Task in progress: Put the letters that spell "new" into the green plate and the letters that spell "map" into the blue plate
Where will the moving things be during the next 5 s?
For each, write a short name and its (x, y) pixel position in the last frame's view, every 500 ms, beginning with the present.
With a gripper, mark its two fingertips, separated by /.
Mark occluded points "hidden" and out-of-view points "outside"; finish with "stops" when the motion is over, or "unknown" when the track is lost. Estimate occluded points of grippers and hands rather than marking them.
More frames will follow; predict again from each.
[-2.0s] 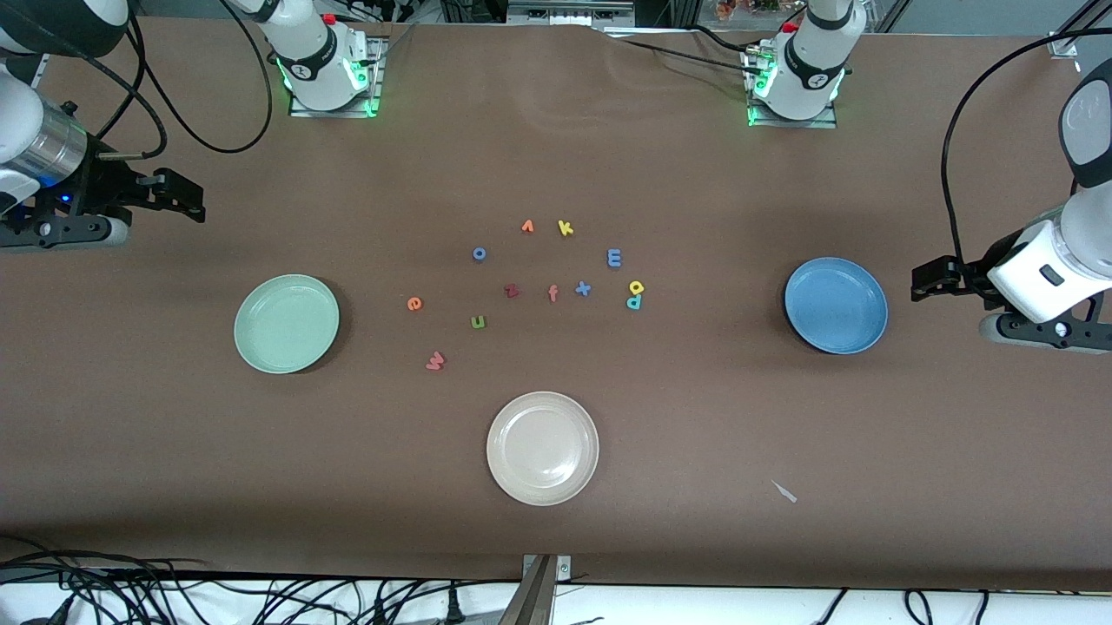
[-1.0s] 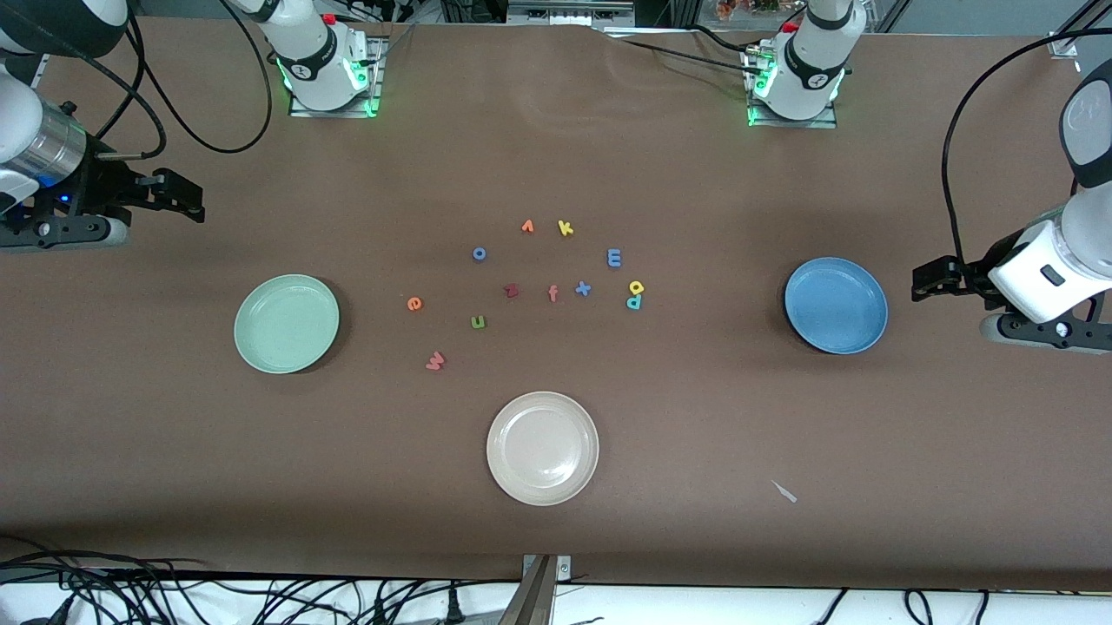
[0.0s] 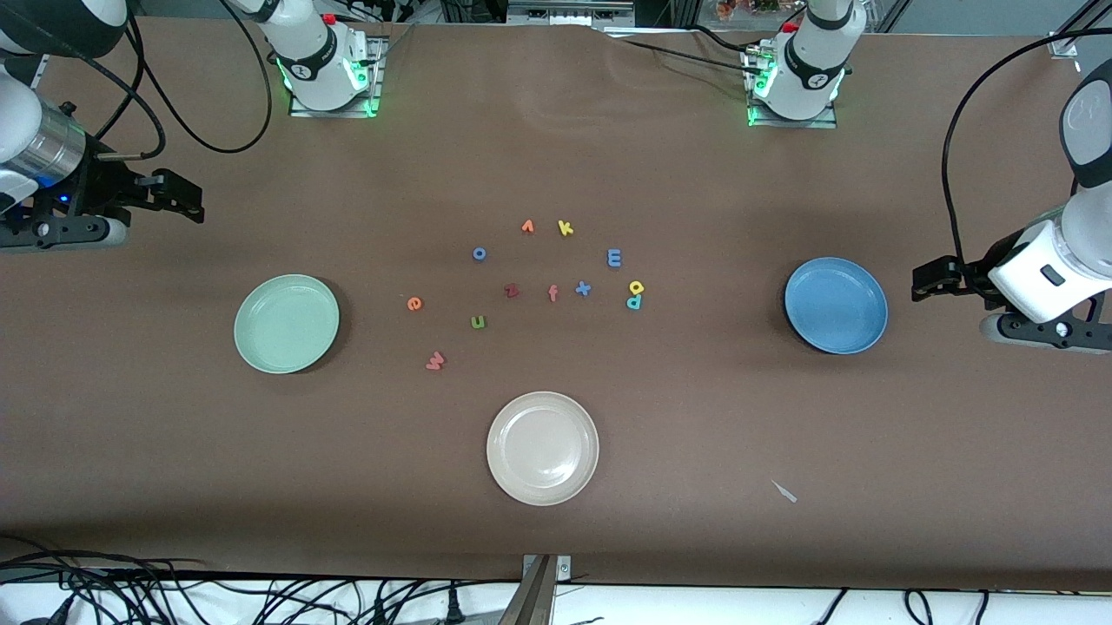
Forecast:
robot's left gripper: (916, 294)/(983, 302) (916, 294)/(983, 302) (916, 294)/(983, 302) (915, 294)/(982, 302) (915, 294)/(982, 302) (915, 294)/(982, 302) (915, 294)/(982, 302) (915, 294)/(982, 302) (915, 294)/(982, 301) (912, 294)/(979, 301) (817, 293)/(880, 291)

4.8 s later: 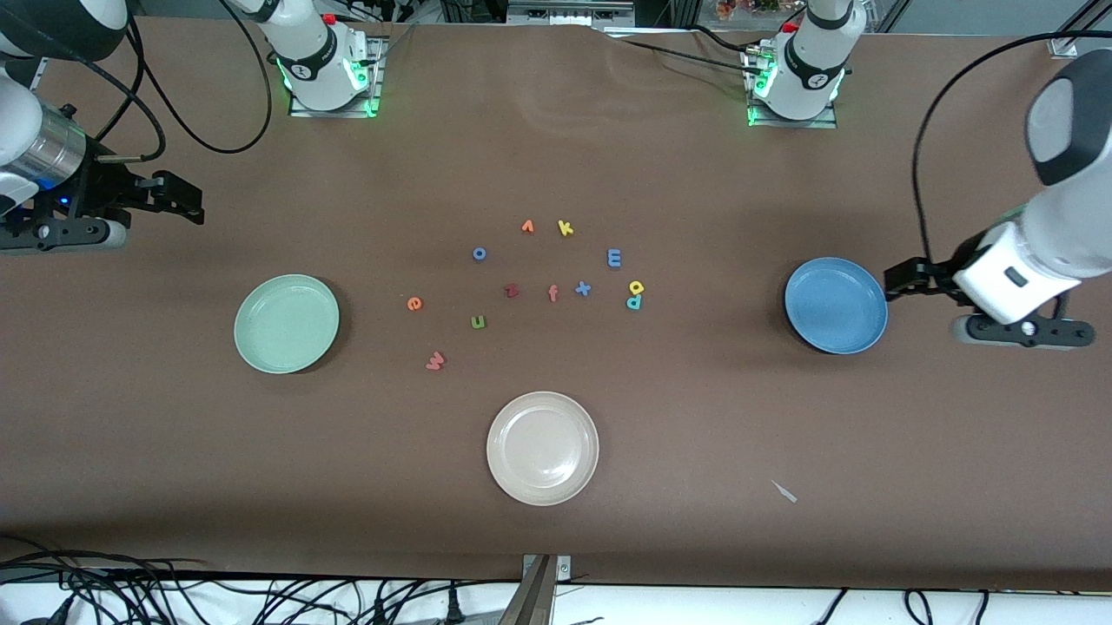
robot's left gripper: (883, 294)/(949, 297) (758, 303)/(816, 293) (659, 305)/(707, 290) (625, 295)/(663, 273) (623, 297)/(658, 274) (615, 286)/(649, 266) (618, 284)/(645, 268) (620, 283)/(639, 272) (621, 283)/(639, 273) (630, 278)/(638, 274) (629, 279)/(639, 274)
robot's right gripper: (132, 222)/(199, 218) (140, 225)/(206, 222) (199, 251)/(263, 242) (299, 286)/(356, 278) (353, 295)/(403, 288) (379, 303)/(425, 299) (384, 303)/(428, 300) (390, 301)/(430, 299) (396, 302)/(426, 301) stops

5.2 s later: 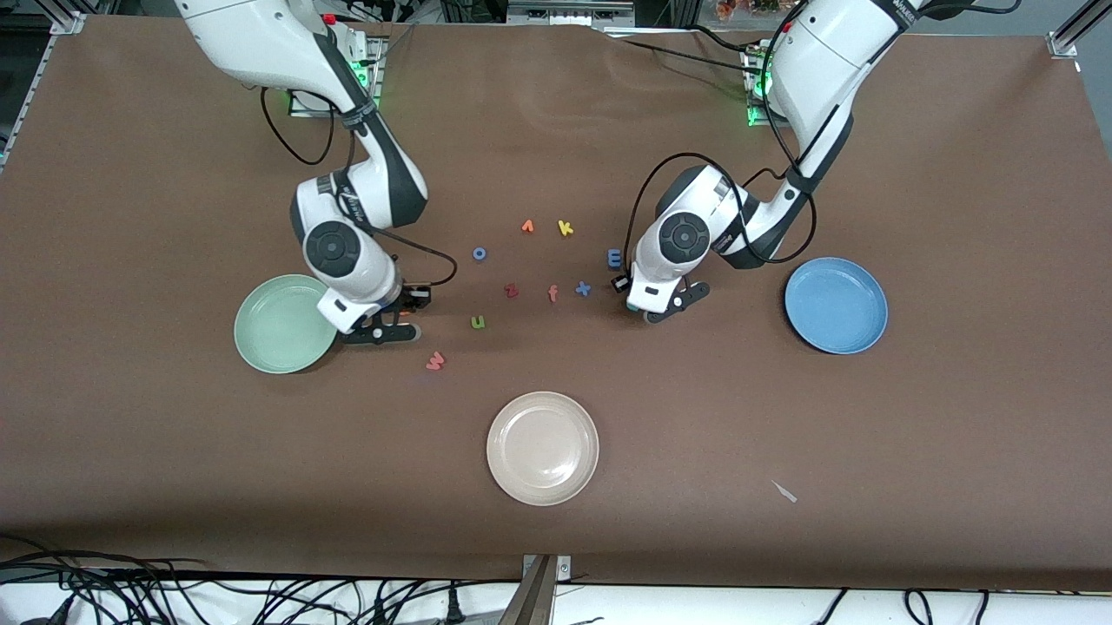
orange letter e: (387, 318) hidden (313, 323) hidden hidden (313, 323) (313, 323) (313, 323) (313, 323) hidden hidden
robot's left gripper: (627, 282)/(643, 274) (629, 289)/(644, 280) (630, 295)/(647, 285) (635, 300)/(652, 291) (638, 299)/(651, 292) (649, 303)/(662, 296) (771, 295)/(786, 291) (815, 297)/(830, 295) (802, 303)/(838, 299) (730, 297)/(777, 282) (624, 309)/(661, 288)
robot's right gripper: (395, 306)/(409, 306) (325, 314)/(339, 312) (288, 315)/(309, 312) (301, 319)/(348, 317) (359, 325)/(401, 339) (408, 335)/(447, 355) (412, 345)/(450, 365) (418, 351)/(447, 366) (428, 359)/(439, 364) (391, 351)/(404, 355) (329, 326)/(342, 327)

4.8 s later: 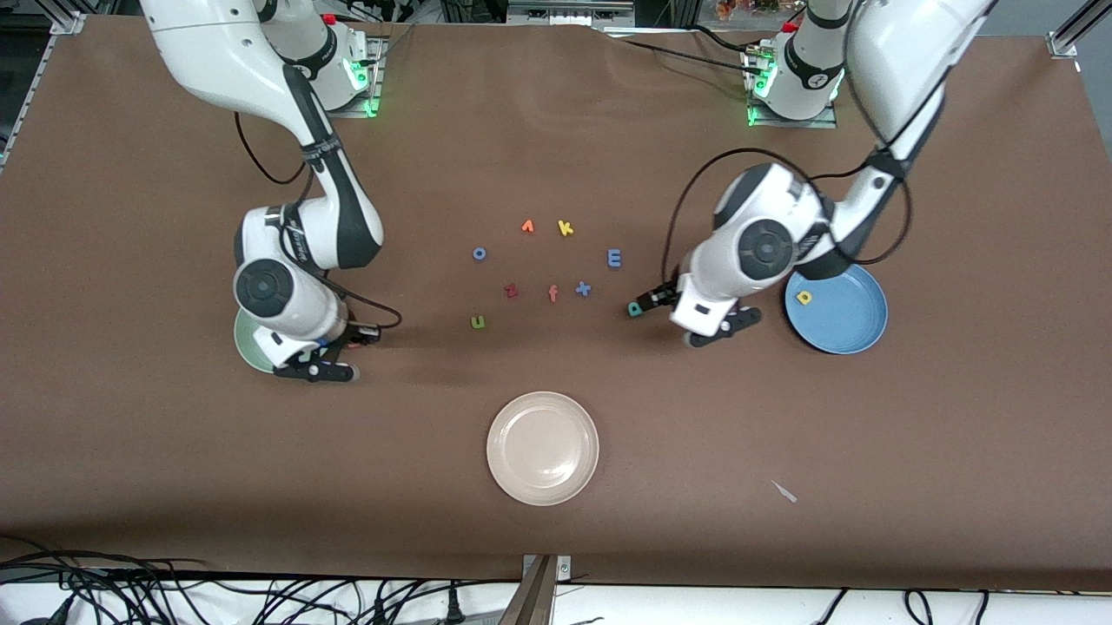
green letter n: (478, 321) (478, 321) (478, 321) (478, 321) (478, 321) (478, 321) hidden hidden hidden (417, 325) (342, 314)
robot's left gripper: (647, 302)/(689, 285) (624, 321)/(657, 298) (621, 324)/(651, 305) (621, 322)/(650, 305) (623, 322)/(644, 309) (623, 321)/(644, 308) (624, 320)/(641, 309) (627, 320)/(639, 312) (636, 318)/(645, 312) (630, 320)/(643, 312) (632, 316)/(636, 313)
robot's right gripper: (348, 337)/(361, 338) (294, 313)/(307, 312) (278, 315)/(318, 313) (344, 315)/(390, 314) (395, 316)/(441, 313) (448, 313)/(493, 311) (451, 316)/(493, 314) (461, 316)/(484, 315) (469, 319)/(481, 318) (404, 321)/(417, 320) (317, 307)/(330, 304)

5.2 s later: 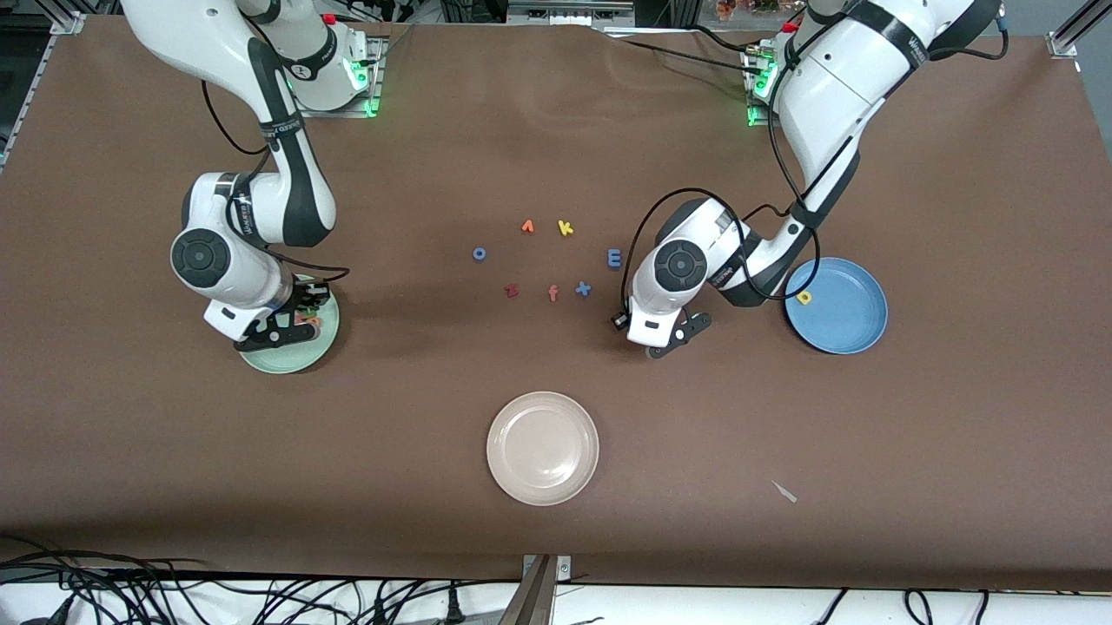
teal letter p: hidden hidden (876, 285) hidden hidden hidden (851, 286) stops
robot's left gripper: (633, 316)/(636, 314) (713, 322)/(717, 319) (856, 296)/(862, 296) (848, 301)/(862, 300) (788, 290)/(837, 283) (635, 267)/(680, 256) (593, 256)/(633, 246) (596, 268)/(631, 259) (602, 263)/(619, 258) (628, 295)/(640, 290) (790, 300)/(805, 294)
robot's right gripper: (299, 305)/(312, 302) (278, 306)/(322, 299) (290, 298)/(340, 292) (302, 287)/(354, 278) (266, 280)/(322, 268) (183, 234)/(247, 223) (137, 216)/(203, 210) (124, 220)/(191, 216) stops

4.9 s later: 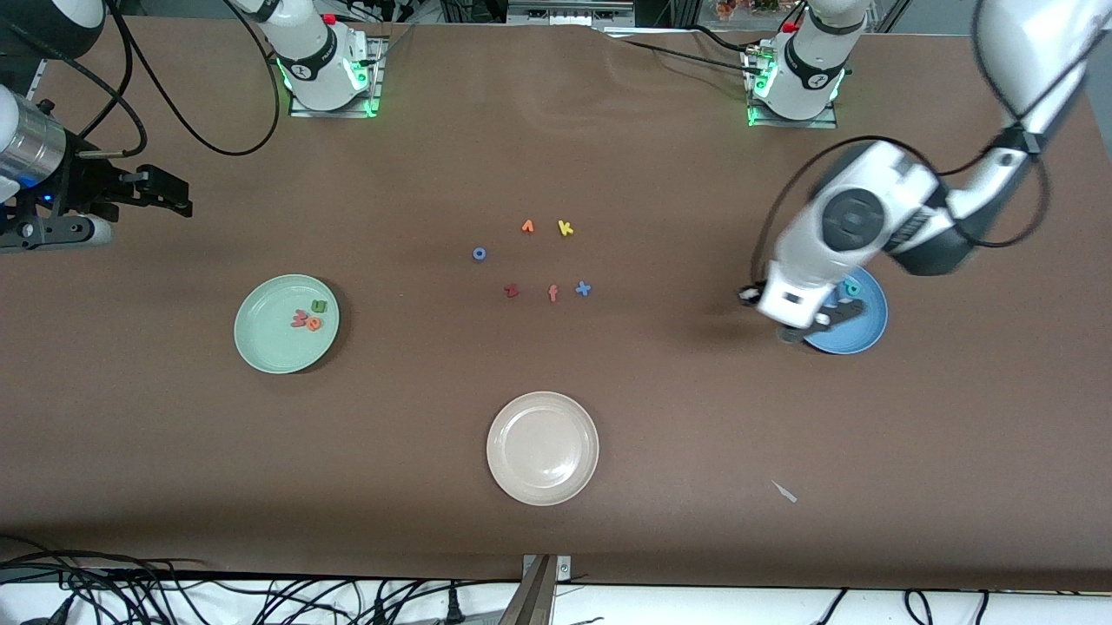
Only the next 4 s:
robot's left gripper: (758, 298)/(773, 293) (845, 312)/(858, 308) (833, 332)/(869, 322) (887, 330)/(945, 316) (960, 317)/(1028, 314) (957, 307)/(1021, 305) (951, 316)/(1014, 313) (930, 320)/(993, 322) (930, 313)/(994, 316)

